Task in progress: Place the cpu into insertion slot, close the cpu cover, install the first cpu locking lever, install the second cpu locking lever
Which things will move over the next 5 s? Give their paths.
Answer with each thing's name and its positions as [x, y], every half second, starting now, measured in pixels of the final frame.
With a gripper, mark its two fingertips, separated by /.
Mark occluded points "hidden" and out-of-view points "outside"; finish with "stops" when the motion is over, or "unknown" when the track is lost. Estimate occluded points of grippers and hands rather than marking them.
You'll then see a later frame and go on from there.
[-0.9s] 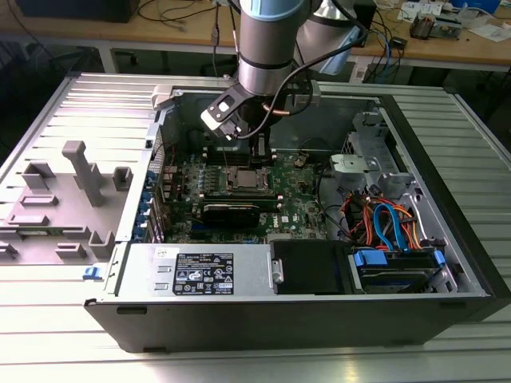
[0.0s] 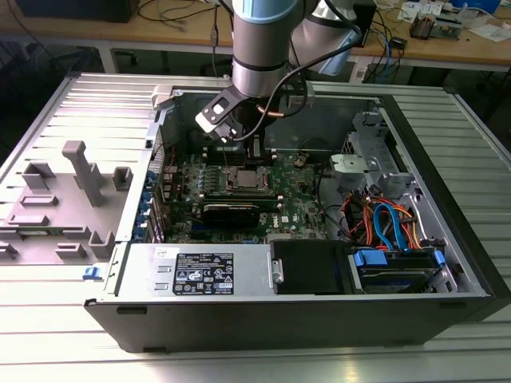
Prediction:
gripper: [250, 168]/[250, 167] [250, 168]/[250, 167] [249, 168]/[249, 168] [247, 169]/[247, 168] [244, 170]/[244, 170] [242, 171]/[242, 171] [239, 172]/[239, 172] [239, 175]/[238, 174] stops

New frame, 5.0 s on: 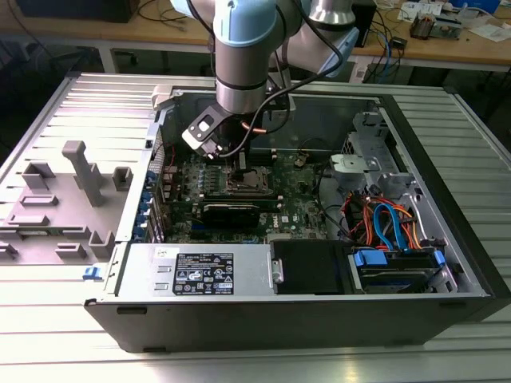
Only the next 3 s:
gripper: [237, 178]/[237, 178] [238, 177]/[238, 176] [243, 177]/[243, 176] [250, 177]/[250, 176] stops

